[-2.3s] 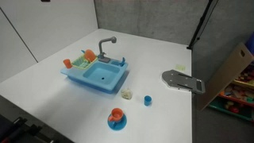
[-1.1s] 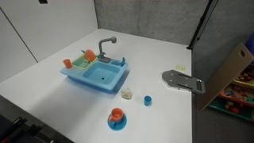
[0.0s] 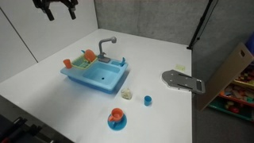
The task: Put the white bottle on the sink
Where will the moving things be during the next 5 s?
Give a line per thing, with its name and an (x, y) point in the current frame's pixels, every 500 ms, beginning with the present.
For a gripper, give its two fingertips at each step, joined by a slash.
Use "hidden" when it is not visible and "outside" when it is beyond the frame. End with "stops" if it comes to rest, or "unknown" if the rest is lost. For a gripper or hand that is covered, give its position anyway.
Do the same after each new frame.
gripper: (73, 19)/(53, 20) (84, 33)/(66, 33) (97, 45)/(81, 42) (112, 53)/(98, 49) (119, 62)/(106, 56) (119, 63)/(106, 57) (126, 73)/(114, 65) (130, 82)/(120, 73) (128, 87)/(121, 76) (130, 87)/(126, 77) (132, 89)/(128, 78)

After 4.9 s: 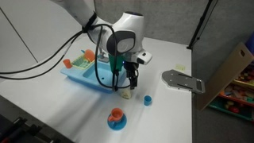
small white bottle: (126, 94) (126, 94) (126, 94) (126, 94) (127, 94) (127, 90) (126, 83) (124, 71) (114, 63) (105, 58) (103, 58)
gripper: (132, 89)/(128, 78) (129, 92)/(127, 82) (129, 95)/(127, 85) (127, 98)/(126, 87) (127, 96)/(126, 90) (127, 92)/(127, 89) (129, 81)/(128, 77) (127, 69)/(125, 65) (116, 61)/(114, 59) (107, 55)/(104, 53) (107, 55)/(104, 53)

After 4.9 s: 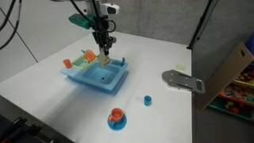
small white bottle: (104, 58) (100, 56) (92, 54) (85, 56) (81, 61) (77, 64) (76, 64) (75, 65) (75, 66) stops
gripper: (107, 55)/(104, 53) (104, 53)/(101, 52) (95, 49)/(91, 48) (88, 52)/(85, 51) (83, 58)/(80, 57) (79, 61)/(76, 59) (77, 61)/(74, 60) (76, 62)/(73, 61) (77, 64)/(74, 62) stops

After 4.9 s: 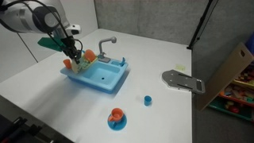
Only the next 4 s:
gripper: (78, 63)/(75, 62) (80, 64)/(75, 62) (82, 62)/(72, 58) (83, 54)/(73, 51) (84, 47)/(72, 44) (81, 44)/(67, 42) (74, 34)/(58, 30) (60, 14)/(43, 10) (53, 2)/outside

